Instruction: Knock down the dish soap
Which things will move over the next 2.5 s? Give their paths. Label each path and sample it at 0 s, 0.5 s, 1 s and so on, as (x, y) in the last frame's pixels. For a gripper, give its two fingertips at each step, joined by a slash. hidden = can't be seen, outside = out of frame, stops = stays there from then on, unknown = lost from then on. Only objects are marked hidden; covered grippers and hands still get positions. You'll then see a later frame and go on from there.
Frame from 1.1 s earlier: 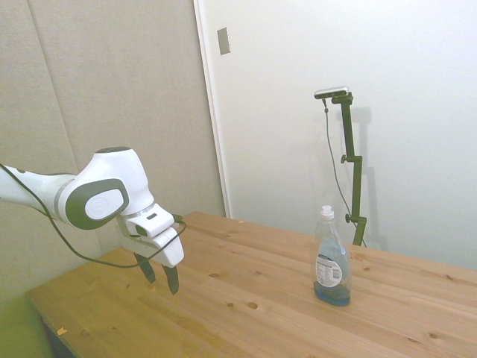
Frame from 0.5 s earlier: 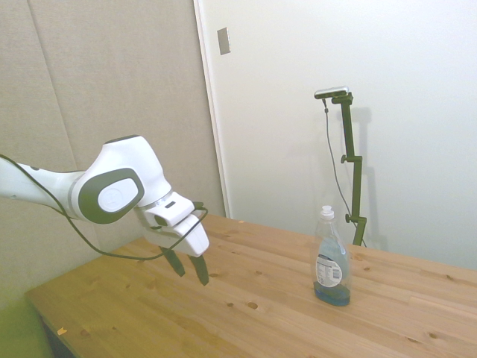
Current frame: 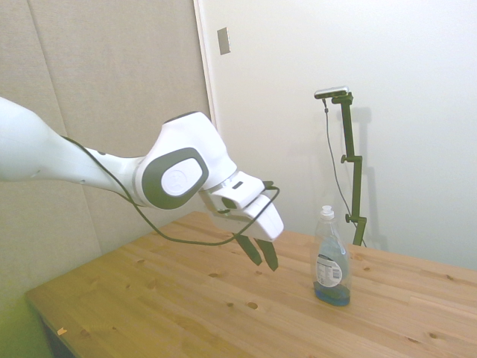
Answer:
clear bottle of blue dish soap: (331, 260) (331, 260) (335, 258) (347, 256) (355, 259) (356, 260)
gripper: (272, 266)/(255, 260) (313, 268)/(307, 266) (334, 242)/(333, 242) (343, 234)/(343, 234) (337, 229)/(337, 229) (305, 231)/(305, 231)

